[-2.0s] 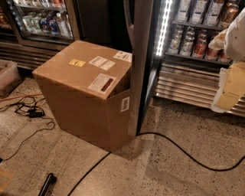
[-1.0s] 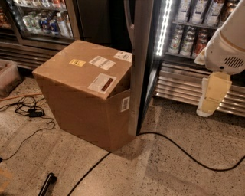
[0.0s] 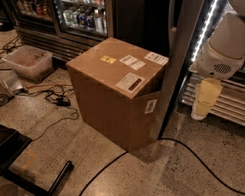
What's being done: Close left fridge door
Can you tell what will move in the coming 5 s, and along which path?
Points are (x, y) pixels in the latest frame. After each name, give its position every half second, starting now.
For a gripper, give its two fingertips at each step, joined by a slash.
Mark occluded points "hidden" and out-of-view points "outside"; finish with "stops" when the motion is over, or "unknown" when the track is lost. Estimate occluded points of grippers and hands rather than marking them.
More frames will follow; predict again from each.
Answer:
steel-framed glass fridge door: (181, 61) (198, 67) (214, 73) (219, 85) (232, 121) (231, 122) (224, 75) (224, 74) (224, 73) (224, 72) (222, 71)
right gripper: (197, 118)/(191, 70) (203, 139)/(195, 84) (202, 133)/(195, 80) (201, 122)/(196, 72) (199, 109)/(196, 62) (199, 109)/(196, 62) (199, 109)/(196, 62) (196, 92)/(195, 55) (192, 76)/(193, 48) (188, 66)/(190, 47) (181, 70)/(182, 60)
left gripper: outside outside outside outside outside (102, 12)/(102, 10) (42, 21)/(41, 18) (43, 20)/(42, 18) (43, 19)/(42, 17) (44, 19)/(43, 17) (45, 18)/(44, 16)

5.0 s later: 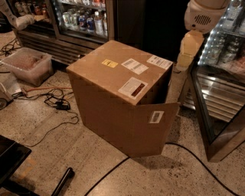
steel-framed glass fridge door: (222, 71) (217, 71) (216, 71) (221, 81) (218, 73) (200, 66) (176, 52) (176, 52) (174, 53) (176, 55) (177, 58)
right gripper: (181, 70)/(182, 60) (175, 81)/(176, 75) (171, 90)/(172, 86) (171, 91)/(172, 86) (171, 91)/(173, 86) (171, 90)/(172, 86) (172, 90)/(173, 85) (171, 89)/(172, 84) (170, 85)/(171, 81) (171, 83)/(172, 79) (172, 80)/(173, 77)
left gripper: (45, 18)/(44, 16) (46, 18)/(46, 16) (48, 16)/(47, 14) (61, 11)/(60, 9) outside outside outside outside outside outside outside

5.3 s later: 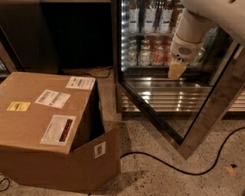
steel-framed glass fridge door: (178, 59) (168, 58) (158, 56) (151, 55) (152, 54) (152, 53) (152, 53) (152, 53) (140, 53) (121, 52) (103, 51)
right gripper: (173, 79)/(173, 76) (172, 79)/(173, 76) (172, 79)/(173, 76) (171, 76)/(172, 73) (171, 67)/(172, 64) (170, 65)/(171, 61) (171, 62)/(172, 59) (172, 59)/(173, 56) (172, 58)/(172, 55) stops

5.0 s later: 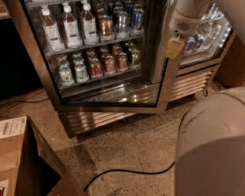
steel-framed glass fridge door: (103, 51) (116, 54) (116, 57) (109, 61) (101, 67) stops
right gripper: (170, 58)/(171, 55) (168, 58)/(168, 55) (167, 58)/(168, 55) (167, 58)/(168, 56) (171, 58)/(171, 55) (170, 61)/(171, 58) (170, 63)/(171, 60) (170, 67)/(171, 64) (170, 78)/(170, 75) (171, 93)/(171, 90) (171, 102)/(170, 98)

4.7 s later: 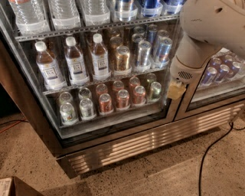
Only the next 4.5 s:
right gripper: (172, 98)/(171, 95) (171, 104)/(170, 100) (172, 111)/(170, 107) (173, 119)/(170, 115) (174, 128)/(171, 123) (171, 129)/(167, 124) (170, 129)/(166, 123) (169, 129)/(165, 123) (169, 131)/(165, 119) (168, 134)/(165, 116)

